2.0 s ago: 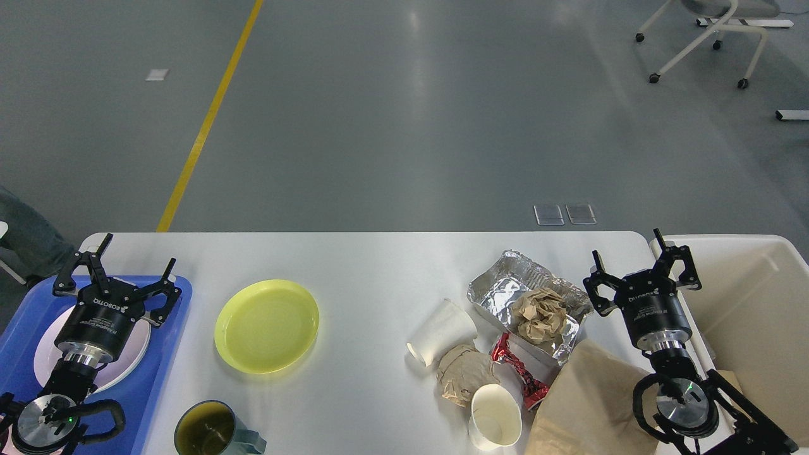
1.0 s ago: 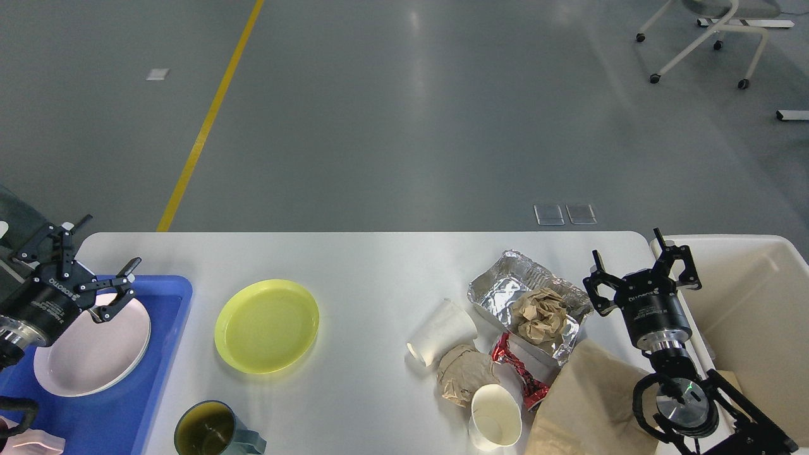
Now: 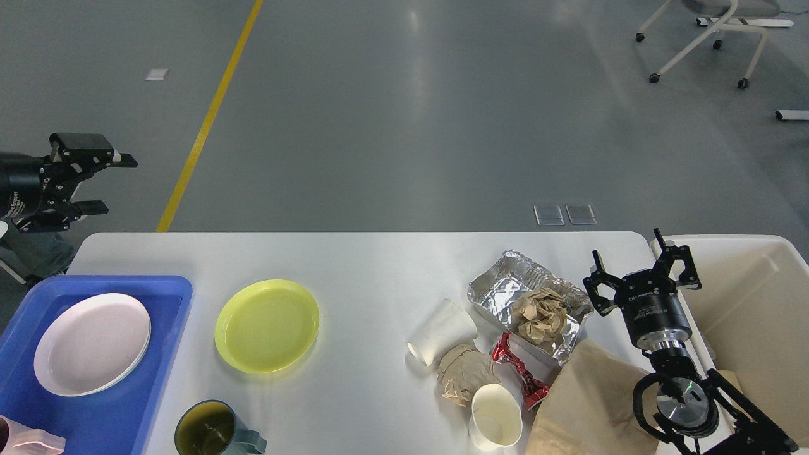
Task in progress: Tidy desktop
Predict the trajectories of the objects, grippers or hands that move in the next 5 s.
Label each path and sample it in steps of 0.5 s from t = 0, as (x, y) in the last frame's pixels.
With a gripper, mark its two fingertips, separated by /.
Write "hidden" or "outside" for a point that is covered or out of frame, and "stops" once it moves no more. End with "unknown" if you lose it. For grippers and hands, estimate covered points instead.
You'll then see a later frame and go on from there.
teal HOME mug: (215, 432) (215, 432) (215, 432) (215, 432) (215, 432) (215, 432) (215, 432) (215, 432) (216, 431) (217, 411) (206, 335)
robot's left gripper: (131, 163)/(103, 205) (229, 158)/(174, 177) (305, 203)/(236, 202) (281, 229)/(199, 226) (255, 249)/(182, 262) (235, 340)/(175, 340) (208, 407)/(161, 393) (202, 422)/(165, 411) (194, 426)/(194, 426) (190, 408)/(190, 408) (167, 321)/(167, 321)

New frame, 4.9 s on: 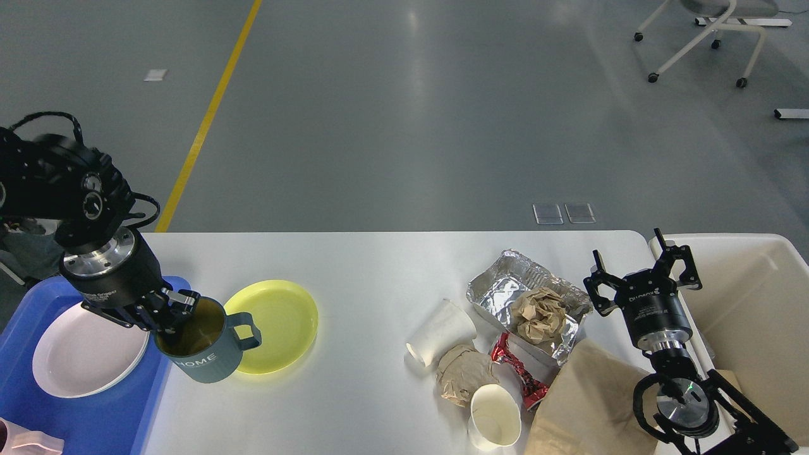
teal HOME mug: (205, 340) (212, 321) (189, 307) (124, 363) (77, 405) (76, 419) (76, 433) stops
robot's left gripper: (170, 339)/(170, 339) (179, 307)/(179, 307) (118, 299)/(118, 299) (42, 360)/(42, 360) (39, 408)/(39, 408) (53, 434)/(53, 434) (39, 439)/(38, 439) (59, 431)/(19, 438) (78, 406)/(16, 423) (65, 367)/outside (141, 216)/(71, 225)

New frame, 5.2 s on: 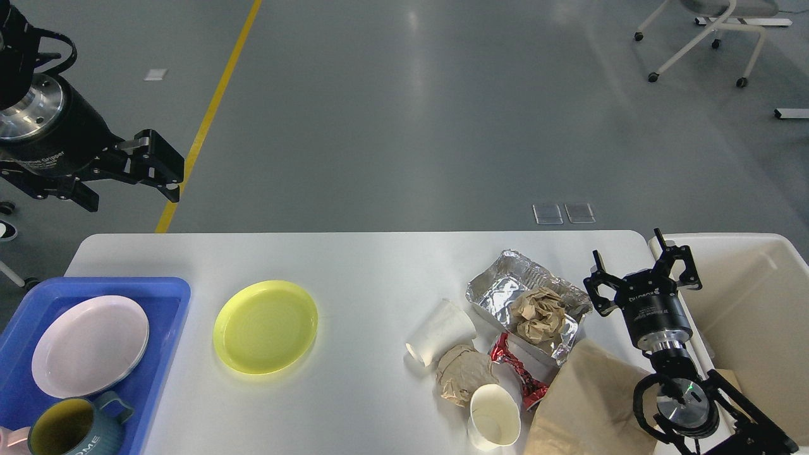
yellow plate: (267, 326) (267, 326) (267, 326) (267, 326) (267, 326) (267, 326) (267, 326) (267, 326) (269, 328) (276, 332) (278, 311)
robot's left gripper: (178, 191)/(103, 199) (228, 219)/(149, 228) (240, 241)/(165, 249) (243, 279)/(186, 299) (233, 324)/(184, 350) (240, 343)/(198, 370) (234, 348)/(207, 372) (234, 352)/(218, 371) (239, 368)/(234, 373) (238, 375)/(238, 375) (231, 356)/(231, 356)

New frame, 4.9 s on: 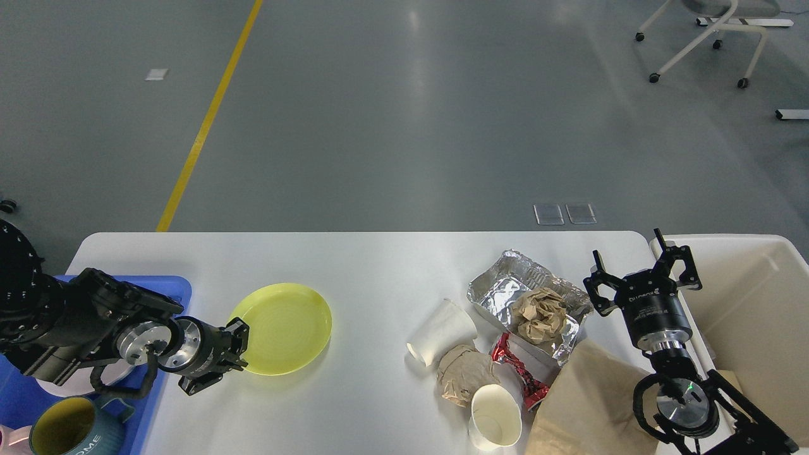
yellow plate: (281, 329) (269, 256) (272, 230) (167, 213) (75, 265) (65, 315) (77, 330) (84, 336) (88, 343) stops
robot's left gripper: (237, 365)/(237, 365) (206, 283)/(206, 283) (198, 256)/(198, 256) (95, 246)/(95, 246) (3, 311)/(3, 311) (6, 362)/(6, 362) (26, 373)/(26, 373) (33, 360)/(7, 385) (25, 329)/outside (43, 167)/(29, 217) (98, 91)/(139, 138)

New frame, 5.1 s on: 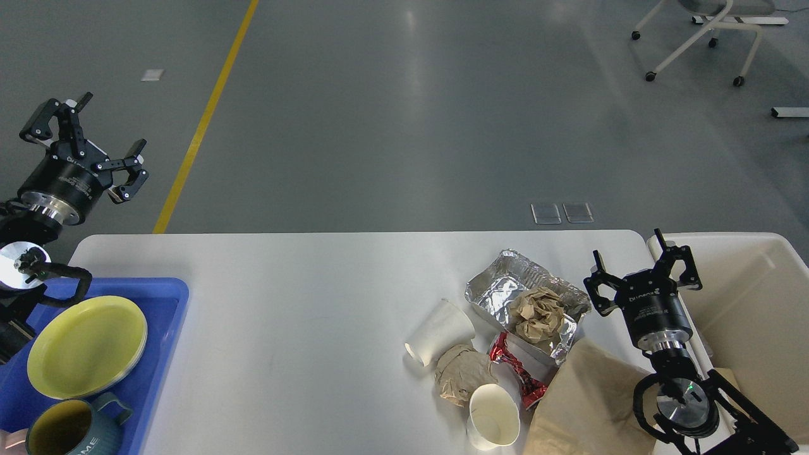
robot's left gripper: (92, 104)/(141, 145) (163, 180)/(213, 209) (153, 169)/(205, 196) (146, 195)/(197, 221) (122, 196)/(172, 223) (130, 195)/(180, 222) stops
robot's right gripper: (652, 227)/(597, 248) (652, 228)/(597, 248) (652, 228)/(597, 248) (652, 227)/(597, 248) (652, 227)/(597, 247) (652, 227)/(597, 248) (652, 228)/(597, 248) (652, 227)/(597, 247) (652, 228)/(597, 248) (678, 199)/(618, 216) (641, 215)/(589, 239)

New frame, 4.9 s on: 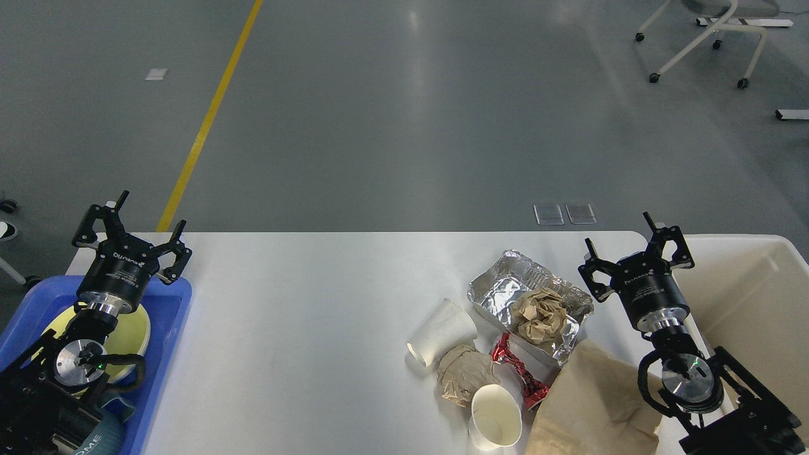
robot's right gripper: (641, 213)/(589, 237) (645, 213)/(593, 237) (663, 197)/(607, 220) (684, 170)/(635, 206) (619, 151)/(626, 199) (577, 211)/(630, 227) (613, 260)/(688, 263) (615, 303)/(687, 315) (653, 392)/(720, 414) (627, 422)/(684, 448) (605, 420)/outside

